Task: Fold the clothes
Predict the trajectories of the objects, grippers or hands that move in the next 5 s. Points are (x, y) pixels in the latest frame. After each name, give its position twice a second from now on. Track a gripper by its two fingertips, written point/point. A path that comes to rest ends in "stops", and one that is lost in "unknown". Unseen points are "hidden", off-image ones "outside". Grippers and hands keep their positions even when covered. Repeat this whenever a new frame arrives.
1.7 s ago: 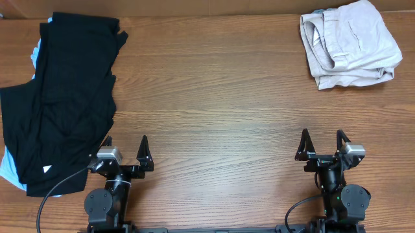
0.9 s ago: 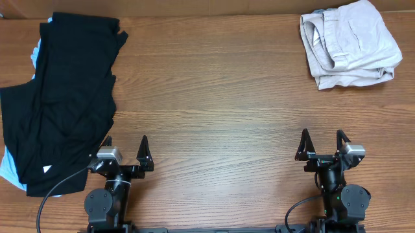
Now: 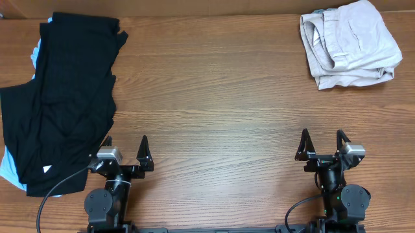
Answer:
robot's left gripper: (111, 137)/(144, 136) (111, 137)/(144, 136) (111, 137)/(144, 136) (111, 137)/(144, 136) (111, 137)/(144, 136) (111, 136)/(144, 136) (109, 130)/(144, 132) (100, 126)/(141, 131) (100, 101)/(139, 103) (108, 87)/(141, 88) (101, 126)/(128, 121)
robot's right gripper: (302, 132)/(336, 133) (302, 132)/(336, 133) (302, 132)/(336, 133) (302, 132)/(336, 133) (302, 132)/(336, 133) (302, 132)/(336, 133) (299, 131)/(334, 126) (304, 132)/(344, 123) (298, 104)/(335, 93) (277, 86)/(301, 83) (269, 89)/(289, 89)

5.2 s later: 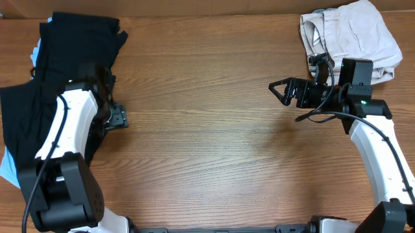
black t-shirt: (56, 129) (56, 129) (56, 129) (56, 129) (59, 124) (71, 104) (110, 81) (176, 84) (208, 89) (211, 91) (211, 91)
robot's left gripper: (97, 132)/(120, 126) (86, 139)/(103, 133) (88, 132)/(104, 124) (97, 127)/(102, 124) (106, 119)/(106, 119) (108, 73)/(108, 73) (184, 46)/(184, 46) (270, 69)/(270, 69) (282, 52)/(311, 65) (169, 34)/(199, 33) (133, 37)/(164, 34)
robot's right gripper: (269, 89)/(289, 89) (261, 93)/(282, 92) (261, 93)/(282, 93) (261, 93)/(282, 93) (261, 93)/(282, 93) (261, 93)/(282, 93) (293, 87)/(312, 94) (330, 93)/(347, 108) (331, 95)/(349, 110) (267, 102)/(293, 109) (222, 132)/(244, 126)

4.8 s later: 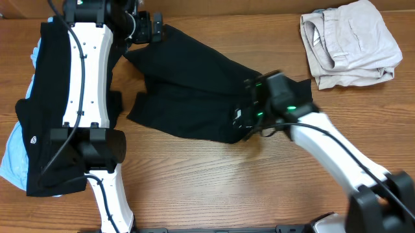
black t-shirt: (211, 91) (211, 91) (211, 91) (211, 91) (211, 91) (211, 91) (211, 91) (214, 97) (218, 108) (230, 114) (250, 116)
robot's left gripper: (135, 37)/(165, 33) (132, 36)/(163, 34) (130, 36)/(162, 34) (130, 36)/(161, 34) (128, 37)/(160, 35) (127, 37)/(159, 35) (127, 36)/(158, 34) (126, 36)/(158, 34) (126, 39)/(158, 38) (127, 44)/(158, 43) (133, 59)/(162, 58)
robot's right gripper: (229, 117)/(254, 114) (220, 144)/(240, 135) (228, 145)/(239, 141) (231, 143)/(234, 141) (243, 158)/(243, 158) (218, 138)/(239, 128) (218, 143)/(233, 133) (228, 143)/(228, 143) (263, 174)/(263, 174) (287, 154)/(287, 154) (329, 144)/(331, 146)

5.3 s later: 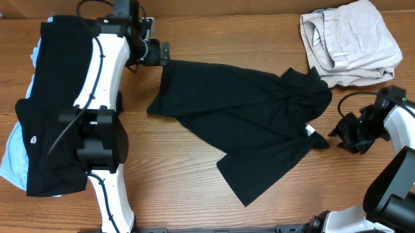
black t-shirt: (251, 116) (251, 116) (249, 117) (245, 118) (245, 118) (245, 118) (245, 118) (245, 118) (240, 114) (220, 97) (220, 95)
robot's left gripper: (142, 60)/(170, 59) (170, 60)/(195, 64) (165, 65)/(190, 70) (160, 60)/(185, 66) (157, 56)/(180, 60) (156, 57)/(180, 61) (154, 57)/(175, 59) (157, 64)/(175, 66) (166, 59)/(166, 59) (157, 11)/(159, 11) outside
robot's right gripper: (329, 136)/(337, 145) (323, 106)/(335, 115) (315, 104)/(328, 112) (315, 103)/(330, 111) (313, 103)/(329, 111) stops

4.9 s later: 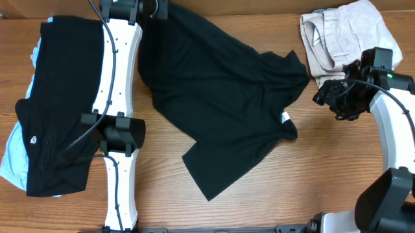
black t-shirt: (220, 94) (219, 98) (217, 98) (217, 98) (237, 105) (248, 110) (248, 110) (246, 110) (245, 115) (241, 116) (241, 116)
robot's left gripper: outside (141, 2)/(173, 5) (124, 28)/(161, 30) (126, 39)/(161, 42) (129, 46)/(163, 48) (143, 72)/(174, 75) (152, 96)/(178, 97) (163, 95)/(168, 95) (160, 95)/(162, 95) (166, 82)/(177, 83) (146, 101)/(159, 101)
robot's right gripper: (313, 101)/(331, 110) (307, 101)/(325, 109) (261, 136)/(279, 140) (260, 145)/(266, 147) (306, 151)/(306, 151) (311, 132)/(330, 151) (307, 132)/(327, 149) stops

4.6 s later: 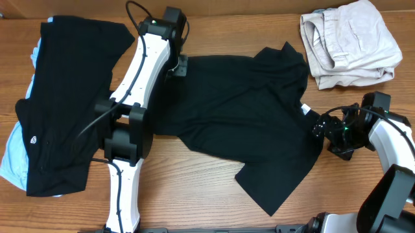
robot's left gripper: (167, 76)/(178, 77) (145, 105)/(157, 105) (139, 123)/(150, 123) (143, 136)/(155, 135) (146, 134)/(158, 133) (145, 126)/(155, 125) (145, 112)/(153, 111) (146, 111)/(160, 110) (154, 107)/(154, 107) (143, 102)/(143, 102) (139, 121)/(139, 121)

